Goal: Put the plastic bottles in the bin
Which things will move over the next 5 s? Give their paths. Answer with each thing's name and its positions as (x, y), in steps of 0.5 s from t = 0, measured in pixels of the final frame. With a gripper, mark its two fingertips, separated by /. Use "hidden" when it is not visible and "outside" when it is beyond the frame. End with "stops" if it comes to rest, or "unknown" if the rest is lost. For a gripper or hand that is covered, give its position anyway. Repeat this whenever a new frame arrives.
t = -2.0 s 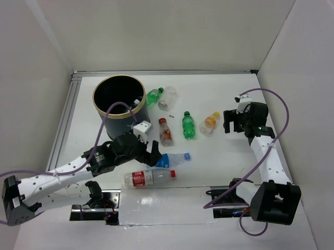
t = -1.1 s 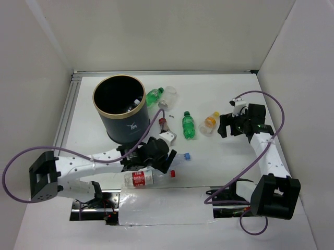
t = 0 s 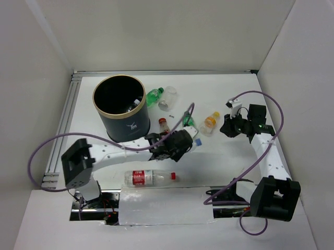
clear bottle with blue label and cap: (181, 148) (141, 75) (125, 102) stops
small bottle with orange label and yellow cap: (209, 123) (209, 123) (209, 123) (209, 123) (207, 121) (181, 75) (138, 81) (120, 94) (113, 109) stops
large clear bottle with red label: (149, 178) (149, 178) (149, 178) (149, 178) (149, 178) hidden hidden (144, 171) (145, 170) (145, 170) (148, 170)
robot's left gripper: (173, 148)/(179, 153) (135, 81)/(145, 80) (108, 84)/(127, 80) (152, 116)/(169, 126) (163, 157)/(176, 171) (160, 174)/(173, 188) (153, 179)/(167, 191) (150, 183)/(169, 188) (136, 190)/(155, 187) (137, 174)/(156, 168) (139, 177)/(153, 170)
robot's right gripper: (220, 130)/(222, 129) (213, 133)/(225, 127) (210, 128)/(222, 126) (205, 122)/(217, 125) (202, 120)/(209, 122) (174, 75)/(179, 67) (128, 94)/(129, 84) (124, 90)/(129, 76) (185, 71)/(189, 67) (201, 109)/(210, 100) (214, 113)/(223, 105)

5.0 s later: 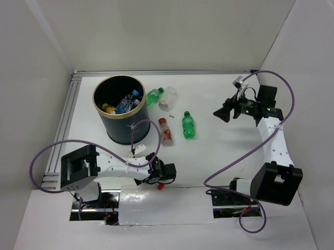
large clear bottle with red label: (147, 170) (178, 161) (160, 111) (140, 98) (130, 100) (130, 104) (132, 104) (132, 104) (132, 104) (133, 102) (136, 101)
green bottle: (188, 126) (188, 126) (188, 126) (188, 126) (189, 126) (189, 126) (190, 126) (187, 89) (150, 69) (113, 101) hidden
robot's left gripper: (139, 177)/(154, 169) (169, 172)/(178, 169) (163, 129)/(174, 125) (119, 80)/(129, 75) (108, 89)/(126, 83) (157, 115)/(178, 120) (158, 147)/(176, 149) (158, 152)/(175, 152) (159, 157)/(177, 158) (160, 151)/(178, 151) (159, 138)/(176, 136)
robot's right gripper: (214, 113)/(223, 104) (222, 118)/(223, 117) (218, 131)/(225, 124) (218, 131)/(224, 125) (201, 136)/(209, 129) (184, 130)/(195, 126) (181, 124)/(188, 123) (184, 87)/(192, 82) (140, 71)/(145, 62) (118, 84)/(125, 72) (205, 71)/(212, 69)

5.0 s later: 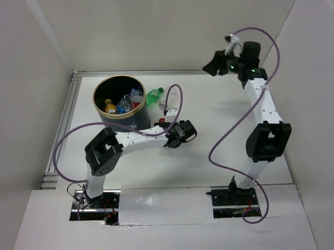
small bottle with red cap: (165, 132) (168, 121) (175, 82) hidden (121, 101) (122, 101) (123, 101) (123, 102) stops
clear jar with silver lid: (168, 98) (168, 98) hidden (168, 98) (168, 98) (168, 94) (169, 67) (116, 83) (117, 99) stops
robot's left gripper: (160, 138)/(177, 136) (163, 137)/(173, 137) (146, 81)/(159, 78) (115, 89)/(134, 83) (142, 112)/(162, 116) (143, 142)/(163, 144) (142, 174)/(160, 177) (149, 185)/(167, 188) stops
robot's right gripper: (202, 68)/(209, 66) (214, 104)/(217, 103) (198, 110)/(205, 106) (178, 95)/(189, 94) (165, 94)/(177, 95) (163, 97)/(170, 99) (164, 69)/(171, 63) (111, 87)/(115, 73) (141, 65)/(147, 56) (156, 83)/(163, 72) (153, 100)/(159, 90)

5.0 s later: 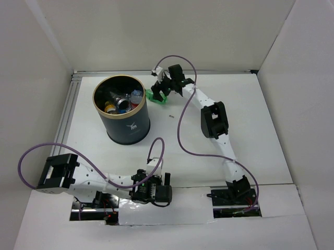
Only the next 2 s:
green bottle: (154, 96) (154, 96) (151, 48) (119, 75) (120, 96)
robot's right gripper: (153, 99)/(159, 88) (157, 106)/(161, 99) (156, 57)/(162, 44) (126, 89)/(129, 75) (125, 93)/(131, 75)

